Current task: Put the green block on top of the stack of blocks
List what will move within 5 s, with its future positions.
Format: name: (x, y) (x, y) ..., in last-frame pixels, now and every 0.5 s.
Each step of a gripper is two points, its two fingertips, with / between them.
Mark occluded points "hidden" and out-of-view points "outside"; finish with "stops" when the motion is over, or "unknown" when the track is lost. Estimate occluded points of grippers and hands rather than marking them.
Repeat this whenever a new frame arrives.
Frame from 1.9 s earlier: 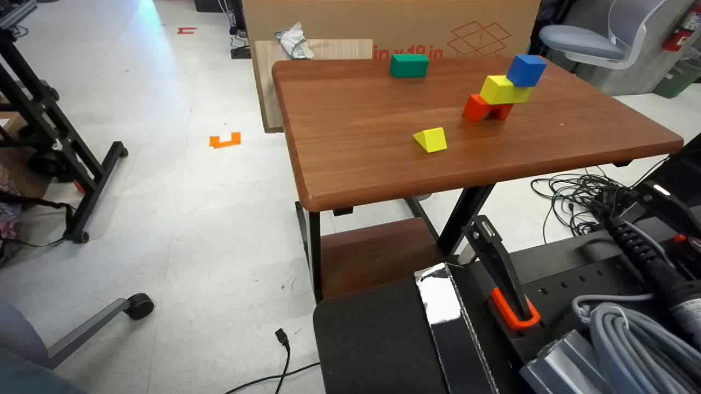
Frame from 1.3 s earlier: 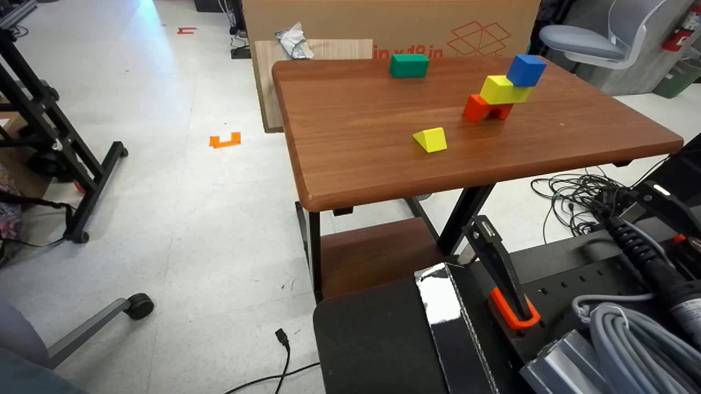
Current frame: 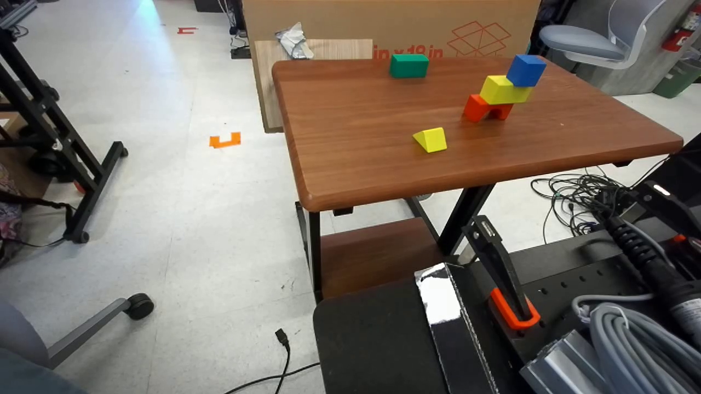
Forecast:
gripper: outside outside outside outside outside (396, 10)/(453, 11) (388, 37)/(441, 37) (388, 48)/(439, 46) (388, 58)/(438, 56) (387, 63)/(437, 60) (381, 68)/(430, 64)

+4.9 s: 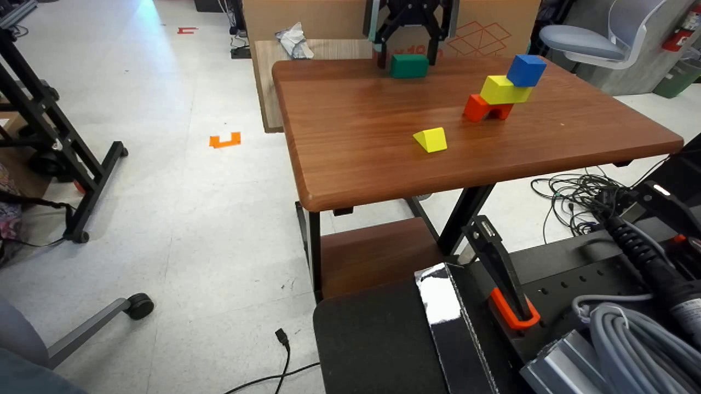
green rectangular block: (409, 66) (402, 64) (416, 38) hidden hidden hidden hidden (571, 12) (556, 27) (548, 36) (545, 43)
gripper: (381, 67)/(432, 63) (382, 72)/(420, 68) (396, 46)/(433, 44) outside outside outside outside (534, 20)/(596, 21) (523, 35)/(579, 35) (516, 44)/(571, 44) (513, 50)/(568, 49)

